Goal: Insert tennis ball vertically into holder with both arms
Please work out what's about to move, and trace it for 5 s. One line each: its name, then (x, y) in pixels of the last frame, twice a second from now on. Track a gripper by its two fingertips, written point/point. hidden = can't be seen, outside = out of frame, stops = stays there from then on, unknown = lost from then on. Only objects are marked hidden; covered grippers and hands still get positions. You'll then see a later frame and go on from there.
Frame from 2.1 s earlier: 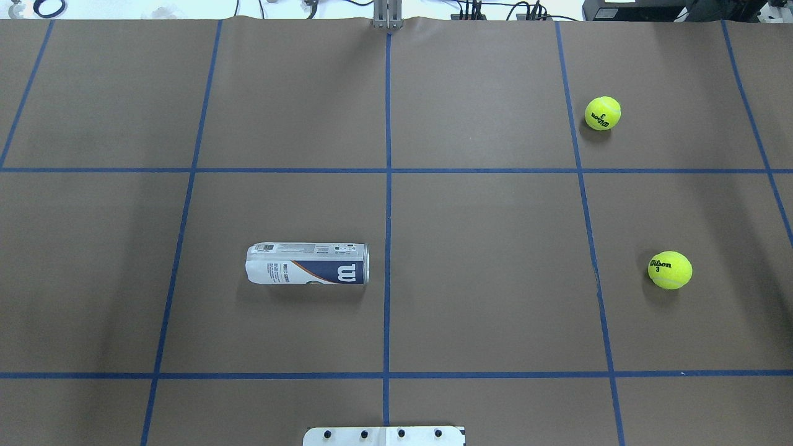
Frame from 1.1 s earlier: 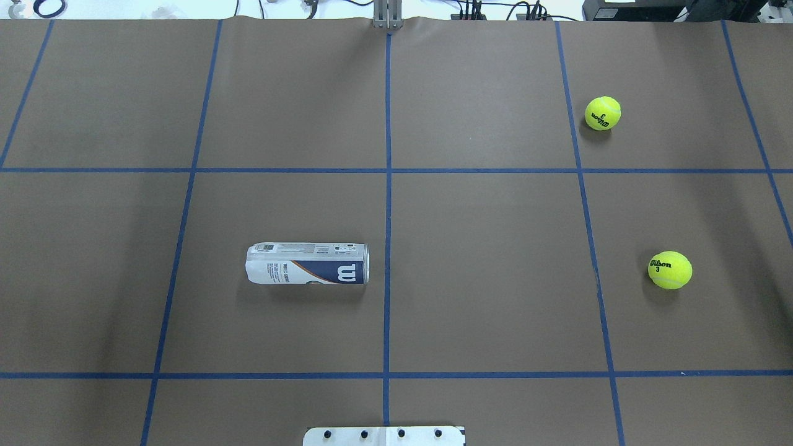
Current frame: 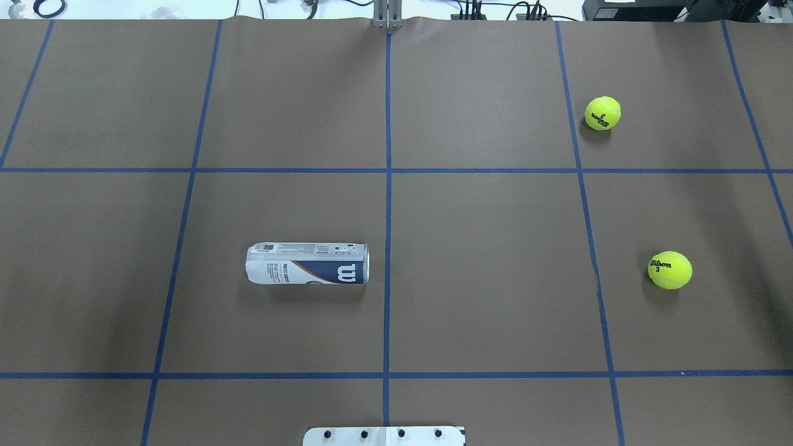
robot's left gripper: outside outside outside (112, 83)/(138, 114) (235, 118)/(252, 159) (320, 159)/(332, 204) (357, 194)/(367, 241) (361, 211)/(369, 260) (351, 229)/(353, 277) (358, 242)/(358, 291) (358, 238)/(359, 286)

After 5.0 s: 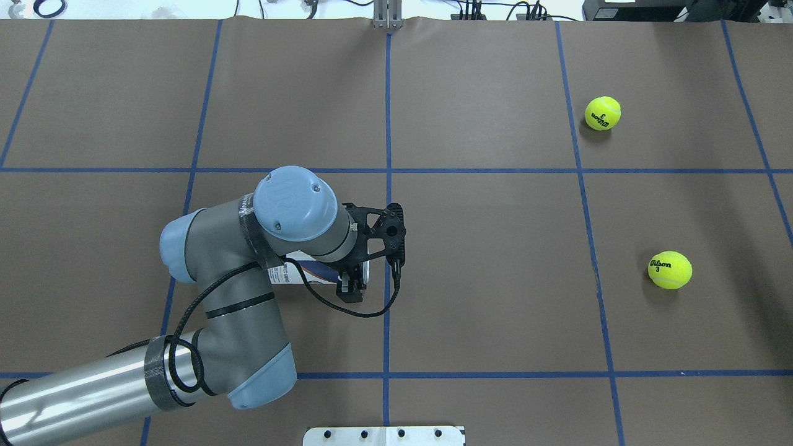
Wilson tennis ball can: (307, 264) (307, 264) (307, 264) (307, 264) (310, 262) (323, 253) (356, 225) (390, 197) (408, 175) (410, 179) (401, 196)
robot's left gripper: (358, 238)/(359, 286) (361, 237)/(362, 283) (360, 239)/(361, 284) (359, 241)/(360, 286) (360, 245)/(361, 283) (373, 238)/(374, 274) (403, 190)/(409, 229) (427, 154)/(441, 195) (429, 124)/(449, 163) (417, 128)/(439, 165) (404, 151)/(425, 186)

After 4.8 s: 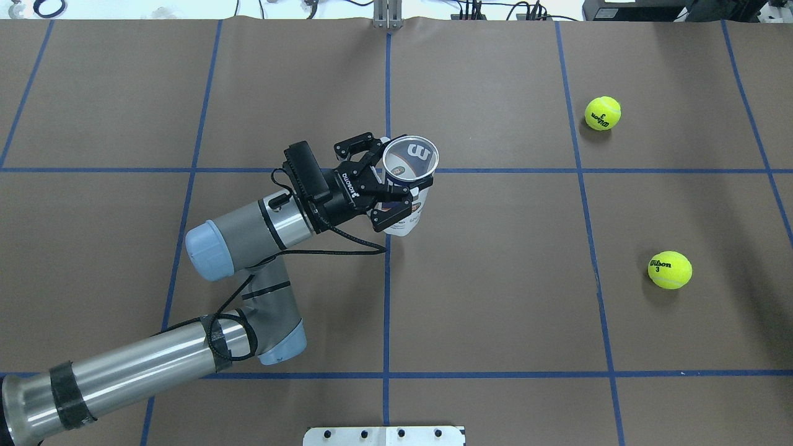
Wilson tennis ball can: (404, 190) (399, 203) (398, 207) stops
yellow tennis ball: (669, 270) (669, 270) (669, 270) (669, 270) (669, 270) (669, 270) (669, 270) (669, 270) (669, 270) (663, 268) (641, 242)
robot's left gripper: (409, 142)/(430, 177) (402, 164)/(422, 199) stops
robot's right gripper: outside outside outside (765, 138)/outside (698, 169)/(746, 173) (660, 226)/(705, 230) (666, 266)/(712, 266) (658, 274)/(704, 272) (650, 274)/(693, 271) (649, 273)/(681, 271) (624, 247)/(654, 246)

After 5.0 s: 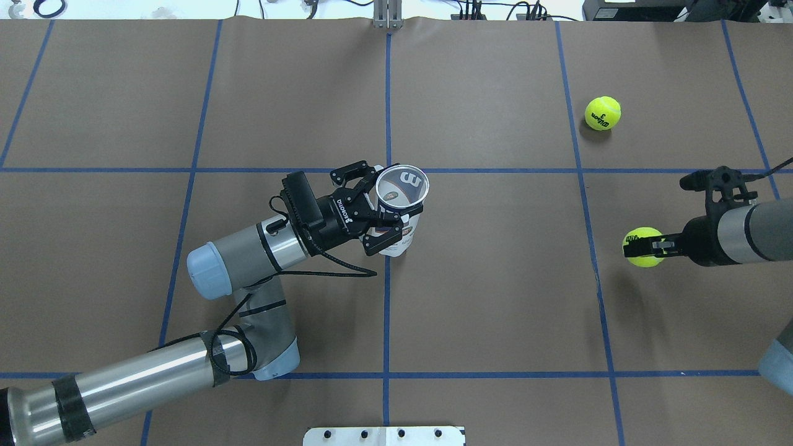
yellow tennis ball: (644, 247) (591, 174) (538, 102) (460, 105) (427, 137) (406, 168) (408, 177) (404, 185) stops
robot's right gripper: (626, 251)/(656, 250) (597, 177)/(625, 183) (516, 98)/(549, 117) (434, 93)/(473, 116) (385, 138)/(427, 156) (381, 163)/(423, 178) (384, 171)/(426, 186) (377, 169)/(434, 188) stops

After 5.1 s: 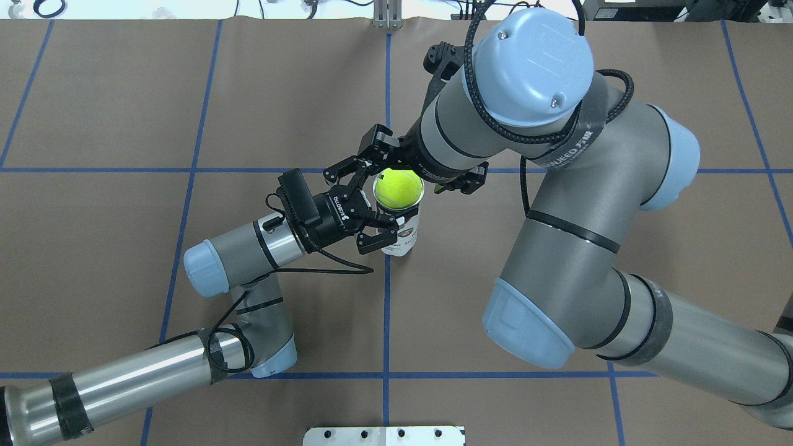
robot's left gripper: (392, 164)/(417, 207) (393, 162)/(417, 207) (382, 167)/(406, 211) (377, 172)/(401, 216) stops
robot's right gripper: (376, 168)/(434, 186) (376, 167)/(435, 186) (378, 167)/(436, 186) (381, 166)/(439, 185) (406, 163)/(464, 177) (467, 154)/(522, 156) (537, 127)/(588, 119) (584, 107)/(627, 97) (613, 104)/(653, 93) (608, 96)/(648, 86) (598, 95)/(637, 89)

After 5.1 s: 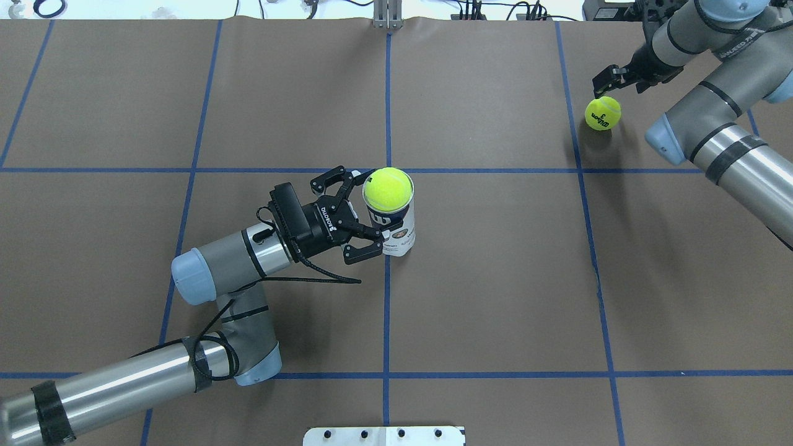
yellow tennis ball: (602, 114) (602, 114) (602, 114) (603, 108) (596, 90) (561, 81) (497, 89) (463, 107) (438, 128) (425, 142) (411, 152)
robot's right gripper: (596, 96)/(635, 90) (584, 99)/(623, 97) (577, 120)/(615, 116) (584, 124)/(612, 120) (579, 104)/(607, 100) (550, 82)/(582, 83) (476, 92)/(513, 100) (416, 118)/(458, 129) (408, 134)/(452, 145) (398, 149)/(443, 158) (383, 159)/(428, 167)

